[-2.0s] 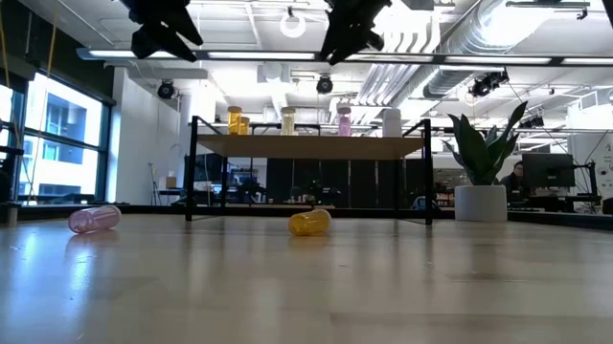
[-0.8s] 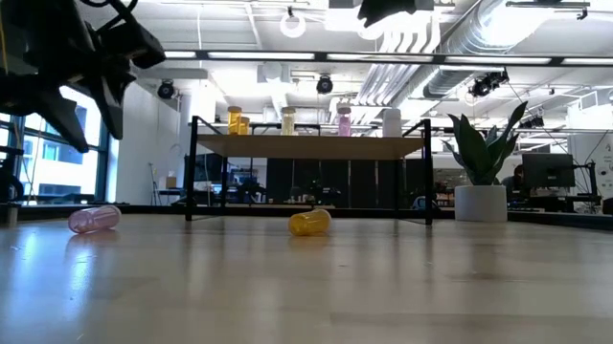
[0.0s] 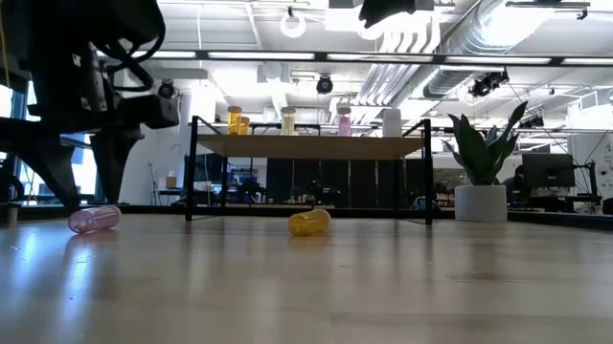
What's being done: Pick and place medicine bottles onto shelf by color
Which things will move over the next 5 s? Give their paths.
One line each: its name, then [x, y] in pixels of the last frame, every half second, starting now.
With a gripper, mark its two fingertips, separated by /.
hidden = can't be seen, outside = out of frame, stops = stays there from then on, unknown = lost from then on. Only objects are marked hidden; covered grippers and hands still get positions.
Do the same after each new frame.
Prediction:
pink medicine bottle: [95, 219] [87, 219] [87, 217] [163, 169] [258, 109] [321, 57] [337, 18] [340, 3] stops
robot's left gripper: [76, 209]/[107, 204] [57, 232]/[88, 231] [66, 232]/[78, 232] [122, 204]/[131, 201] [271, 129]/[277, 123] [329, 67]/[332, 60] [346, 24]/[348, 18] [348, 13]/[350, 7] [348, 11]/[350, 5] stops
robot's right gripper: [359, 23]/[364, 29] [359, 23]/[364, 29] [359, 23]/[364, 29] [357, 17]/[361, 25] [355, 12]/[359, 21] outside/[353, 13] outside outside outside outside outside

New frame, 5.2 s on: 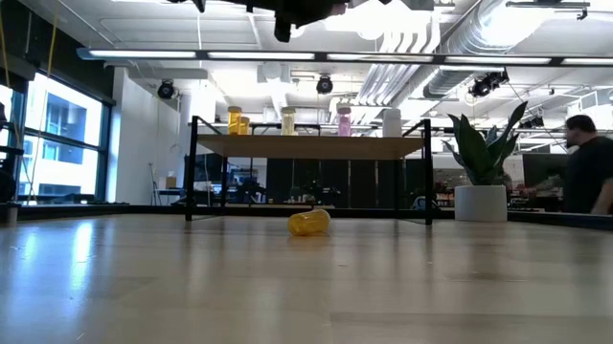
pink medicine bottle: [339, 0] [341, 7] [344, 18] [352, 33] [352, 47] [347, 55] [345, 50] [344, 82] [352, 94] [350, 101] [346, 108]
robot's left gripper: [346, 9]/[350, 2] [340, 30]/[349, 18] [313, 49]/[324, 37] [301, 52]/[310, 41] [290, 48]/[298, 35] [276, 43]/[284, 31] [273, 46]/[282, 34] stops
robot's right gripper: outside outside [342, 6]/[345, 12] [348, 25]/[352, 29] [349, 46]/[352, 51] [341, 45]/[344, 51] [341, 40]/[345, 46] [339, 73]/[343, 78] [337, 88]/[342, 92] [345, 81]/[350, 85] [338, 97]/[343, 100]

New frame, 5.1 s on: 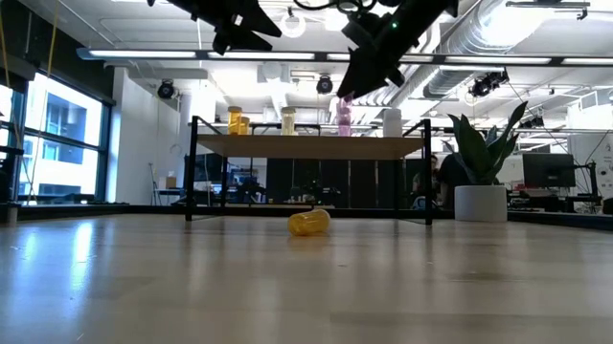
robot's left gripper: [272, 48]/[280, 37] [272, 48]/[280, 37] [272, 48]/[280, 37] [271, 49]/[280, 39] [271, 49]/[280, 39] [271, 49]/[280, 39] [271, 49]/[280, 39] [271, 49]/[280, 39] [268, 50]/[276, 40] [252, 39]/[259, 28] [251, 37]/[258, 26]
robot's right gripper: [340, 98]/[345, 101] [339, 103]/[344, 106] [342, 107]/[347, 109] [342, 111]/[347, 113] [340, 110]/[345, 113] [340, 110]/[345, 114] [339, 110]/[347, 115] [334, 96]/[343, 102] [339, 70]/[348, 78] [375, 68]/[382, 76] [443, 75]/[451, 81]

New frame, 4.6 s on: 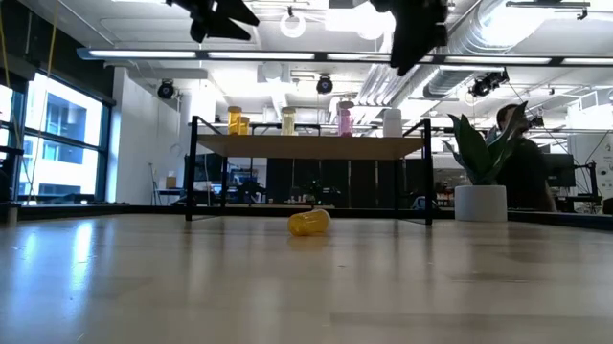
robot's left gripper: [251, 38]/[258, 26] [251, 37]/[258, 26] [248, 44]/[256, 30] [239, 58]/[247, 42] [244, 47]/[251, 29] [246, 42]/[252, 22] [246, 42]/[252, 22] [246, 42]/[252, 22] [246, 42]/[252, 23] [245, 42]/[250, 21] [238, 41]/[240, 15]
robot's right gripper: [391, 69]/[397, 77] [462, 81]/[471, 87] [549, 77]/[572, 87] [601, 64]/outside outside outside outside outside outside outside outside

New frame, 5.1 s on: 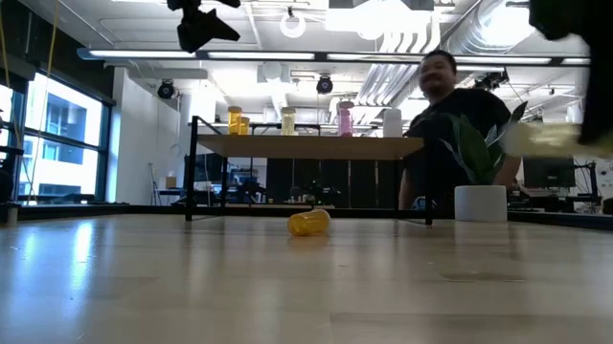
pale yellow medicine bottle: [561, 140] [358, 68] [313, 44] [268, 21] [261, 20] [263, 26] [261, 29] [259, 31] [248, 53] [234, 70] [246, 40]
robot's left gripper: [238, 38]/[238, 11] [235, 21]/outside [228, 5]/outside [242, 5]/outside [254, 39]/[252, 3] [255, 39]/[254, 12] [256, 33]/[254, 18] [255, 33]/[254, 18] [244, 56]/[242, 43] [230, 68]/[228, 61] [239, 46]/[239, 42]
robot's right gripper: [589, 156]/[603, 163] [369, 72]/[379, 87] [277, 26]/[283, 41] [265, 22]/[267, 35] [268, 26]/[269, 39] [271, 32]/[272, 45] [271, 32]/[272, 45] [271, 31]/[272, 47] [278, 49]/[286, 80] [284, 44]/[294, 69] [311, 20]/[319, 40]

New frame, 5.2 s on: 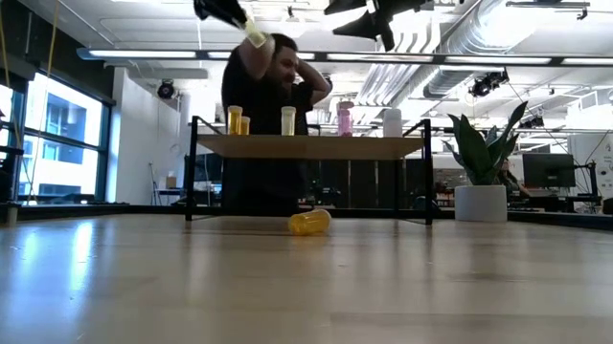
pale yellow medicine bottle: [251, 29] [273, 35] [284, 75] [285, 96] [285, 111] [283, 114] [281, 110] [278, 94] [281, 98] [284, 105] [286, 113]
robot's left gripper: [244, 29]/[245, 25] [265, 29]/[267, 25] [279, 74]/[281, 71] [281, 100]/[282, 97] [277, 108]/[280, 107] [276, 109]/[278, 108] [274, 110]/[276, 109] [272, 80]/[274, 78] [276, 84]/[277, 82] [278, 105]/[279, 103] [282, 109]/[283, 107]
robot's right gripper: [324, 15]/[331, 33] [341, 28]/[349, 43] [348, 44]/[357, 56] [351, 47]/[360, 58] [351, 47]/[360, 58] [351, 47]/[360, 58] [351, 47]/[360, 58] [351, 47]/[360, 58] [352, 50]/[361, 61] [353, 55]/[363, 66] [354, 56]/[363, 67]

